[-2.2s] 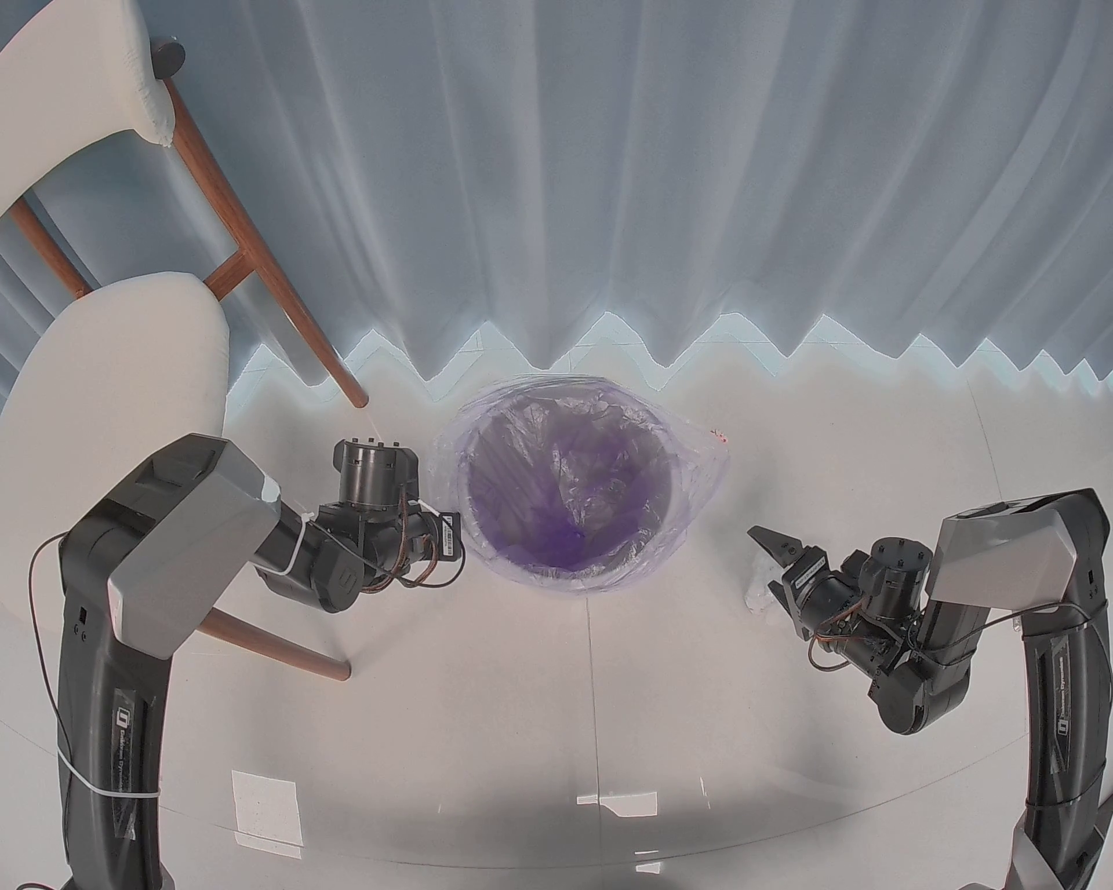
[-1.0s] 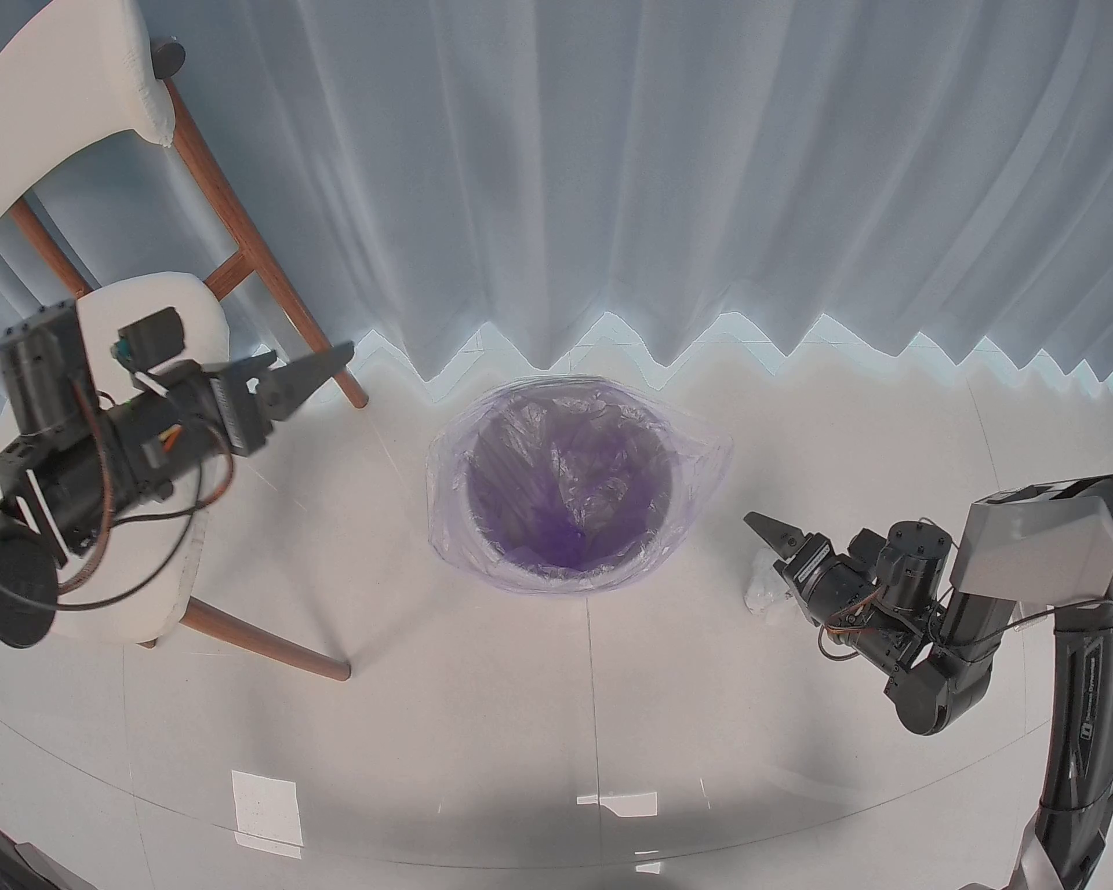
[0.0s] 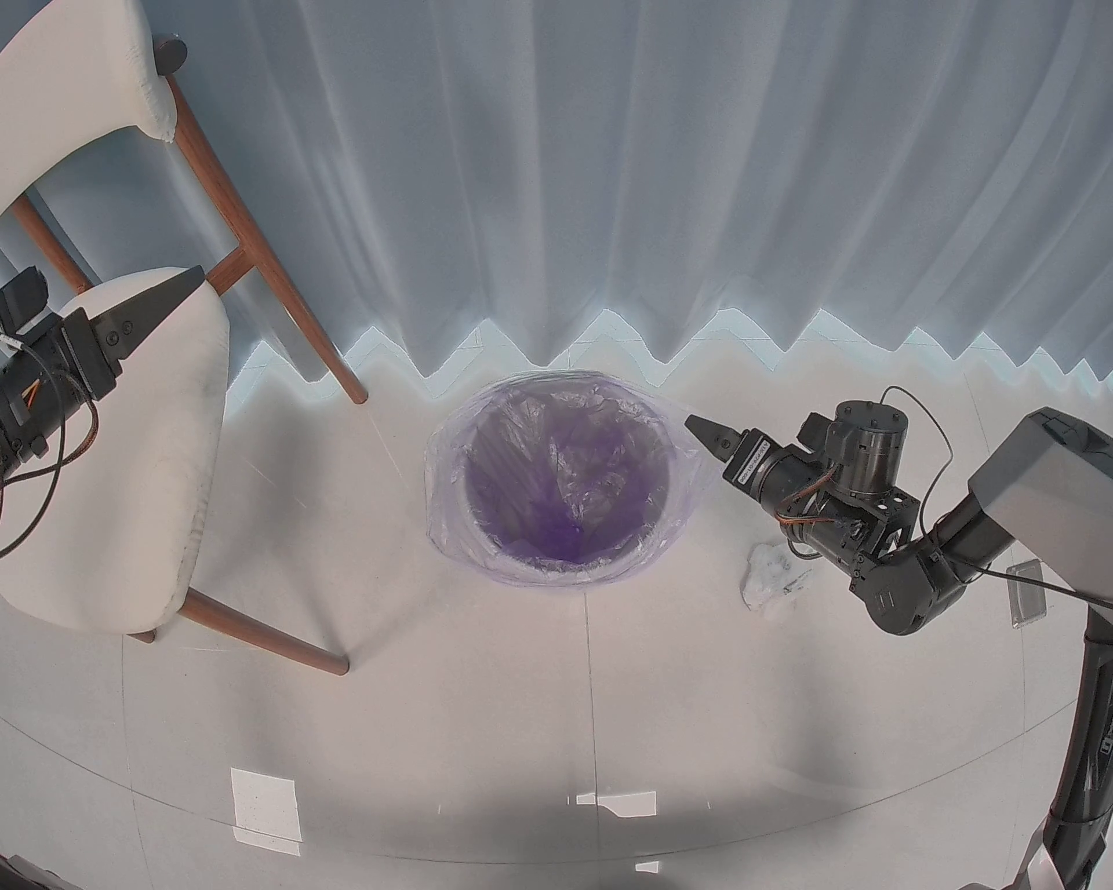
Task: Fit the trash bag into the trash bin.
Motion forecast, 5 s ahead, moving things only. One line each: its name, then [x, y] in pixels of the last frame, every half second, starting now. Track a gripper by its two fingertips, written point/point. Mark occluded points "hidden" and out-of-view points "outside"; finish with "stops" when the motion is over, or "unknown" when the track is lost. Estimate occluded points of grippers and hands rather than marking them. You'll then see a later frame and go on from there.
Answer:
purple trash bag: [567, 478] [538, 467] [532, 462] [532, 463] [529, 466] [530, 466] [533, 479] [534, 492] [534, 494] [539, 490] [548, 481]
round trash bin: [565, 478] [535, 467] [527, 462] [527, 462] [527, 462] [527, 462] [528, 476] [529, 488] [529, 490] [533, 486] [541, 476]
crumpled white tissue: [776, 577] [753, 570] [748, 567] [748, 567] hidden hidden [750, 576] [751, 585] stops
robot's left gripper: [153, 294]/[197, 276] [154, 294]/[199, 277] [158, 295]/[202, 279] [160, 296]/[204, 280] [160, 296]/[205, 280] [158, 296]/[202, 281] [171, 331]/[213, 322] [255, 420]/[307, 409] [402, 515]/[466, 461] [457, 589]/[530, 549] [478, 572]/[550, 529]
robot's right gripper: [690, 429]/[744, 465] [674, 436]/[723, 475] [650, 451]/[682, 480] [667, 503]/[670, 505] [668, 517]/[670, 519] [664, 506]/[707, 541] [692, 491]/[753, 505] [692, 486]/[751, 503] [723, 488]/[771, 523] [750, 507]/[773, 562] [752, 513]/[768, 571]

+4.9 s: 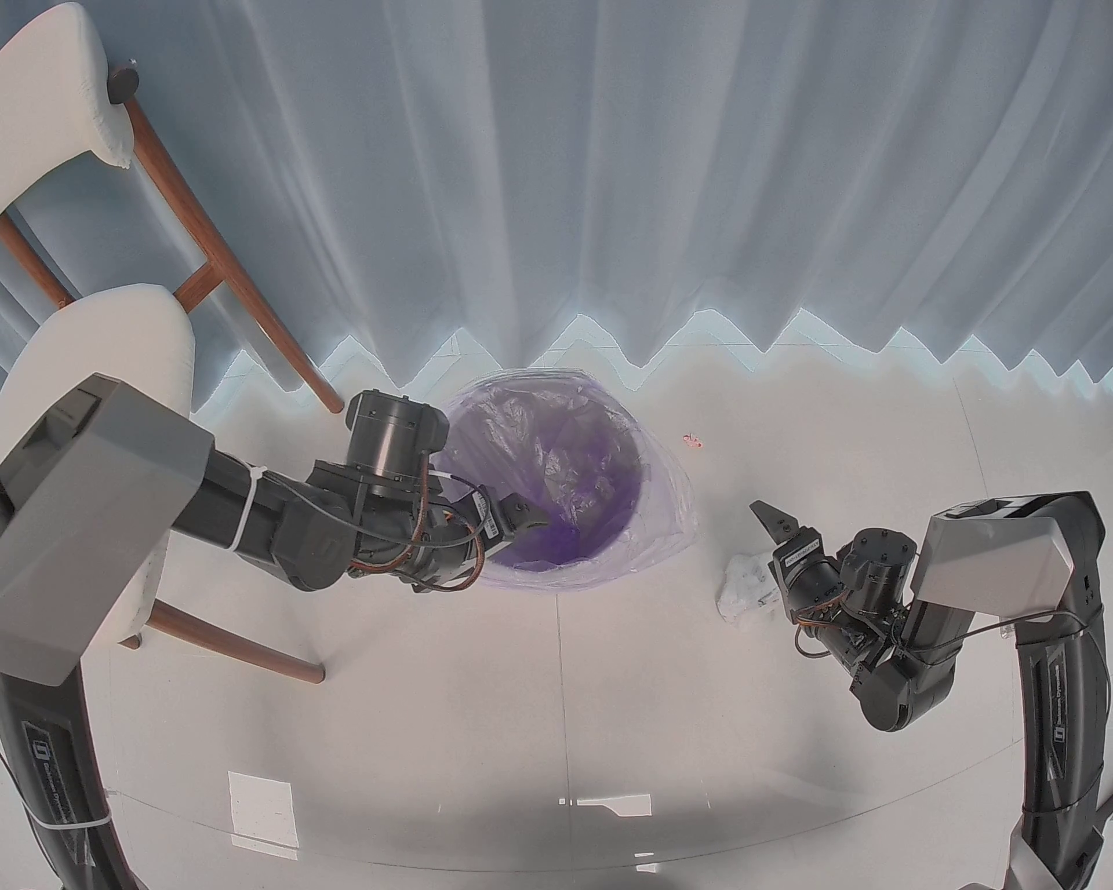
purple trash bag: [548, 481] [557, 481] [579, 478] [574, 537] [449, 548] [458, 562] [467, 576] stops
round trash bin: [541, 476] [553, 478] [583, 483] [560, 523] [440, 535] [449, 546] [459, 557] [464, 570] [459, 562] stops
robot's left gripper: [474, 567]/[546, 523] [480, 570]/[551, 528] [505, 543]/[514, 537] [448, 540]/[459, 538] [346, 498]/[355, 502] [350, 501]/[358, 505] [405, 527]/[412, 532] [379, 513]/[443, 549] [341, 510]/[411, 551] [302, 421]/[384, 418] [164, 405]/[197, 367]
robot's right gripper: [752, 512]/[769, 570] [750, 517]/[767, 574] [753, 517]/[770, 574] [756, 515]/[772, 573] [757, 516]/[773, 574] [756, 516]/[772, 574] [756, 516]/[772, 573] [756, 516]/[772, 574] [756, 517]/[772, 575] [745, 513]/[764, 570] [635, 578]/[701, 581]

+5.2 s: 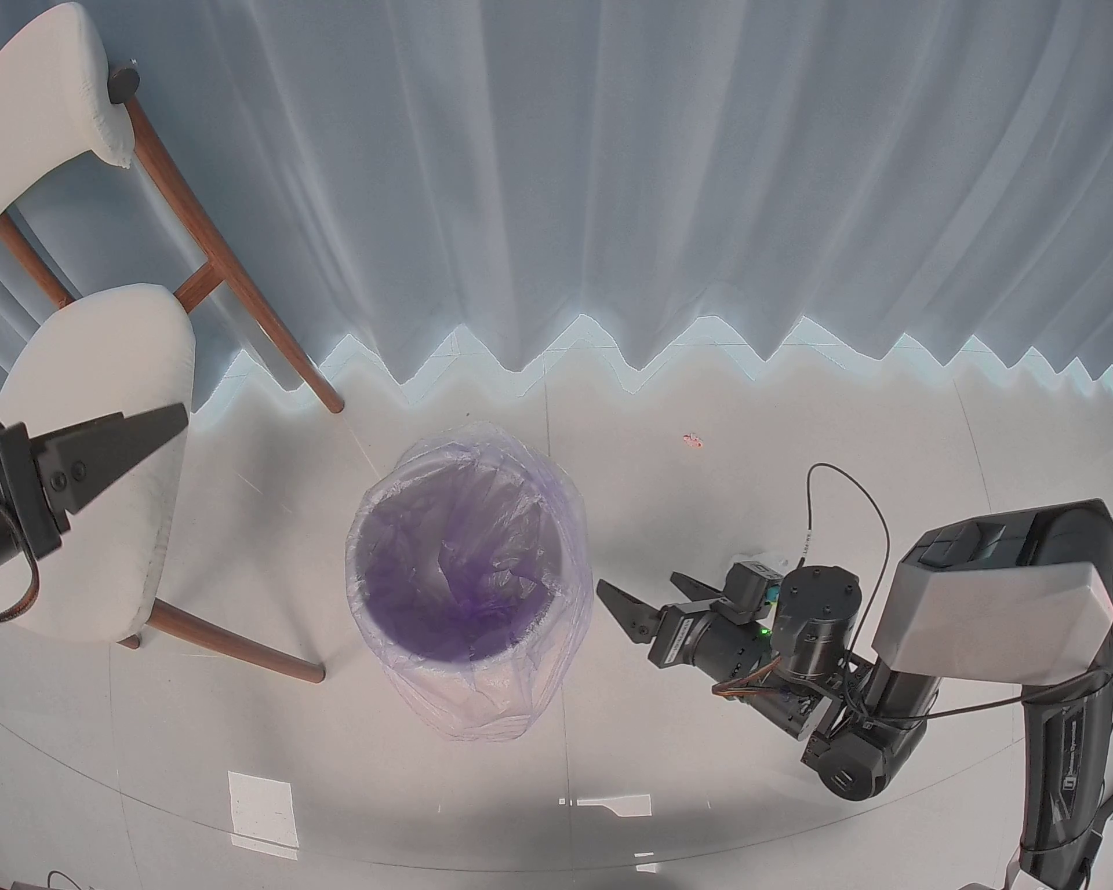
robot's left gripper: [121, 423]/[179, 419] [119, 464]/[192, 485] [129, 484]/[209, 520] [131, 493]/[212, 534] [127, 494]/[207, 536] [125, 497]/[205, 540] [126, 457]/[199, 497] [126, 423]/[197, 457] [192, 417]/[268, 429] [228, 461]/[319, 469] [239, 440]/[327, 449]
robot's right gripper: [599, 593]/[670, 585] [539, 578]/[612, 565] [570, 578]/[639, 570] [602, 577]/[611, 576] [614, 589]/[618, 589] [639, 574]/[642, 574] [633, 573]/[642, 576] [616, 550]/[669, 573] [647, 524]/[699, 555] [608, 549]/[669, 576] [584, 547]/[658, 565]

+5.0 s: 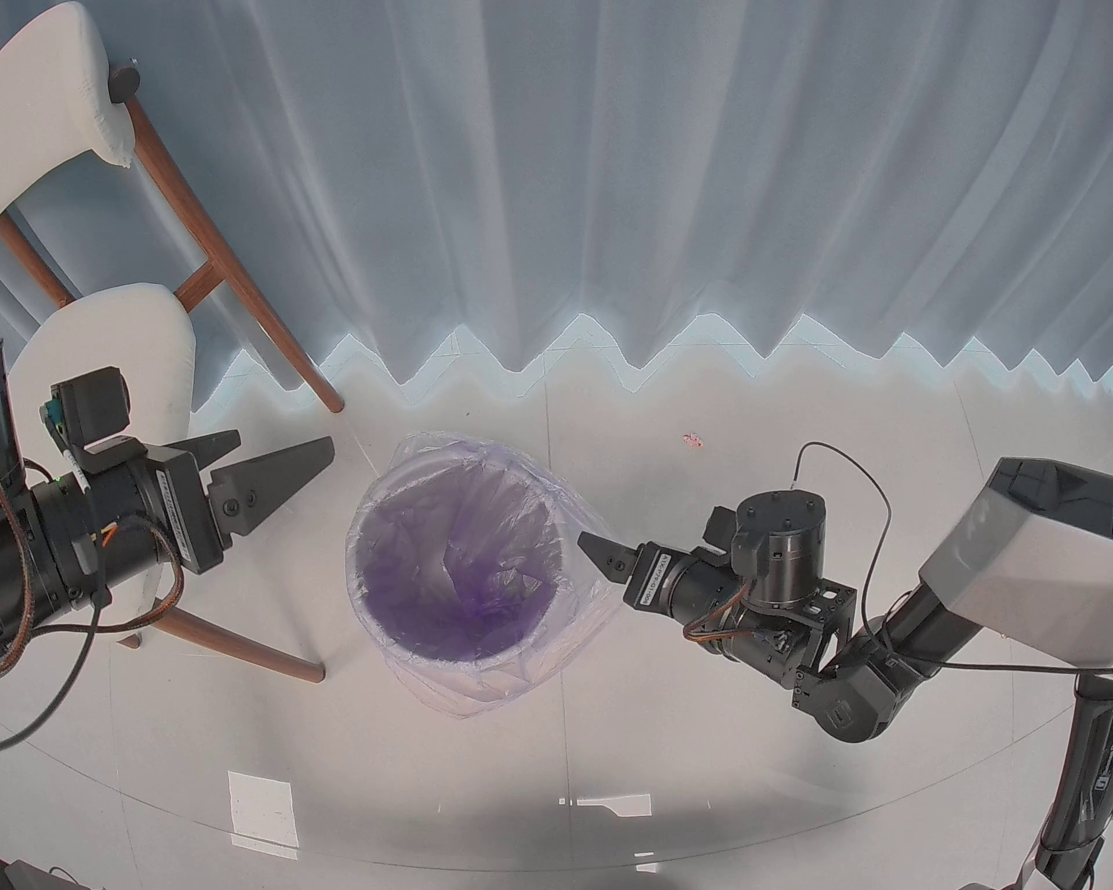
purple trash bag: [485, 574] [482, 572] [486, 570] [501, 574] [501, 584] [518, 591] [561, 595] [594, 596] [593, 588] [592, 580] [592, 554]
round trash bin: [459, 562] [457, 561] [468, 560] [491, 564] [494, 571] [513, 580] [556, 591] [591, 598] [590, 588] [588, 579] [588, 548]
crumpled white tissue: hidden hidden [760, 583] [779, 581] [783, 585] [786, 588] hidden hidden hidden [783, 577] [781, 560]
robot's left gripper: [239, 440]/[327, 450] [243, 454]/[331, 469] [234, 451]/[322, 466] [233, 444]/[323, 463] [234, 425]/[323, 440] [259, 397]/[345, 406] [300, 453]/[385, 454] [309, 466]/[394, 474] [322, 527]/[408, 542] [360, 491]/[442, 500] [380, 557]/[456, 562]
robot's right gripper: [584, 544]/[658, 563] [566, 523]/[645, 542] [519, 546]/[601, 560] [528, 567]/[610, 577] [577, 576]/[587, 578] [603, 553]/[613, 555] [644, 559]/[654, 557] [661, 552]/[685, 547] [656, 509]/[717, 512] [749, 426]/[772, 484] [783, 475]/[807, 530]

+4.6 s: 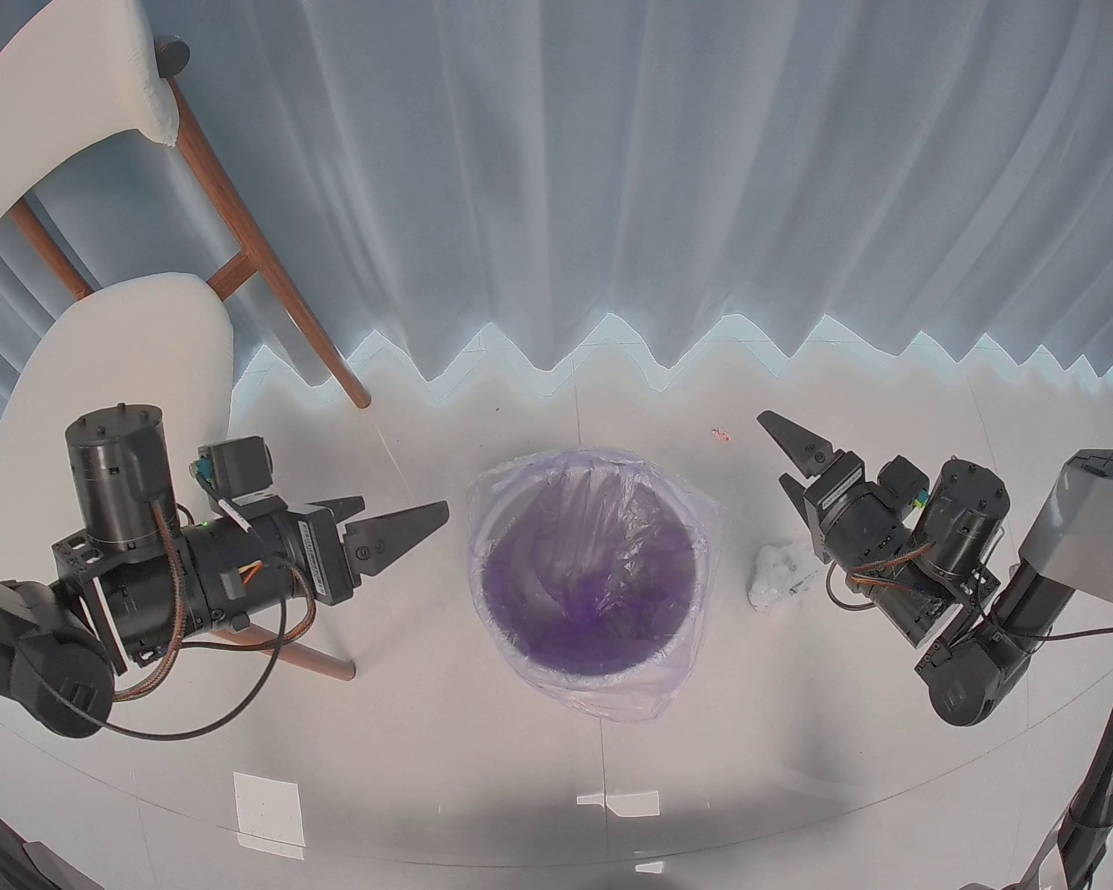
purple trash bag: [591, 579] [592, 548] [593, 517] [593, 504] [594, 504] [595, 503] [599, 499] stops
round trash bin: [588, 577] [589, 541] [589, 505] [590, 490] [590, 490] [590, 490] [593, 486] stops
crumpled white tissue: [783, 577] [781, 555] [780, 534] stops
robot's left gripper: [363, 504]/[443, 512] [375, 568]/[452, 569] [424, 608]/[493, 607] [430, 613]/[484, 596] [452, 601]/[501, 573] [454, 578]/[500, 547] [459, 578]/[505, 543] [454, 569]/[502, 528] [443, 558]/[496, 514] [432, 547]/[488, 504] [408, 562]/[472, 515]
robot's right gripper: [761, 426]/[781, 487] [788, 479]/[809, 535] [798, 494]/[811, 553] stops

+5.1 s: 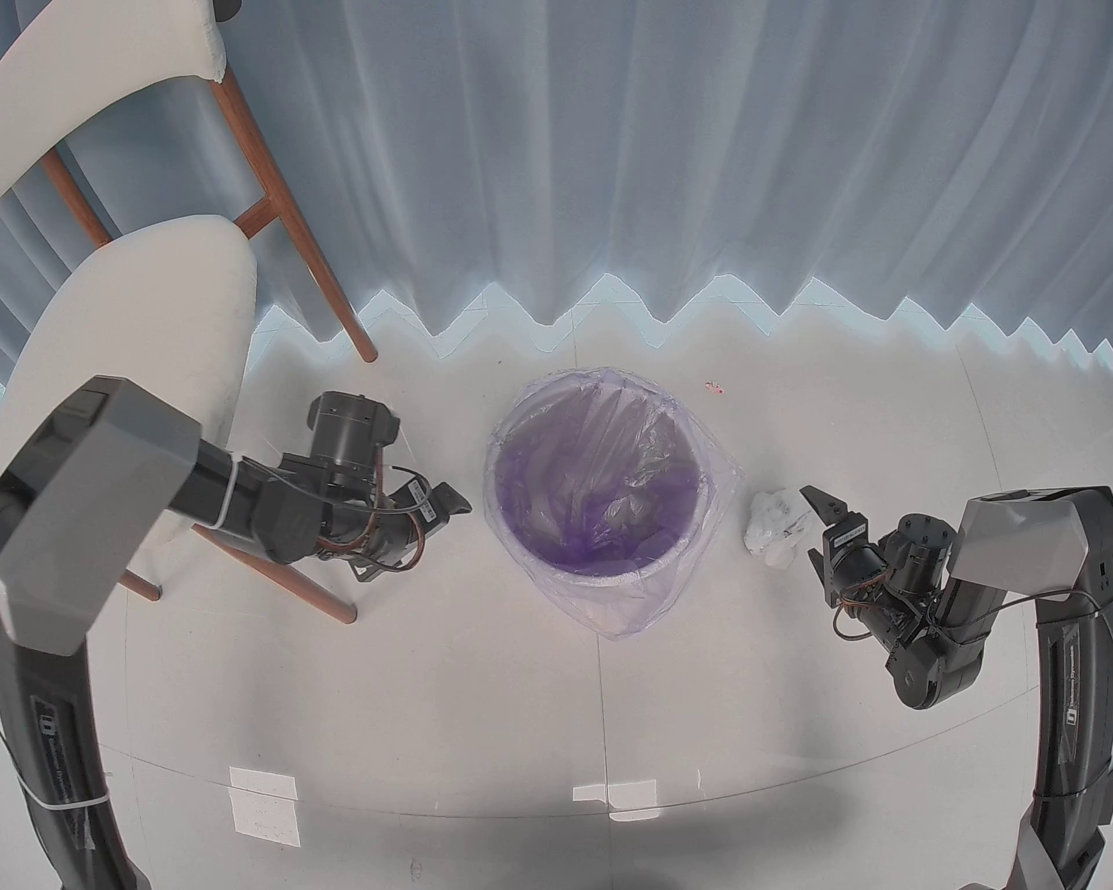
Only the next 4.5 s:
crumpled white tissue: [779, 525] [779, 525] [779, 525] [779, 525] [781, 526] [786, 529] [795, 522] [817, 494] [840, 355] [697, 379]
robot's left gripper: [401, 560]/[466, 512] [346, 436]/[408, 362] [294, 295]/[313, 176] [288, 297]/[302, 182] [307, 336]/[331, 238] [334, 372]/[368, 288] [353, 397]/[393, 324] [344, 392]/[398, 347] [297, 372]/[368, 372] [283, 412]/[358, 438]
robot's right gripper: [802, 496]/[809, 557] [826, 439]/[818, 507] [830, 364]/[834, 427] [852, 422]/[886, 453] [816, 488]/[857, 507] [782, 506]/[831, 509] [798, 508]/[803, 508] [828, 469]/[832, 470] [843, 330]/[848, 331] [708, 353]/[715, 353]

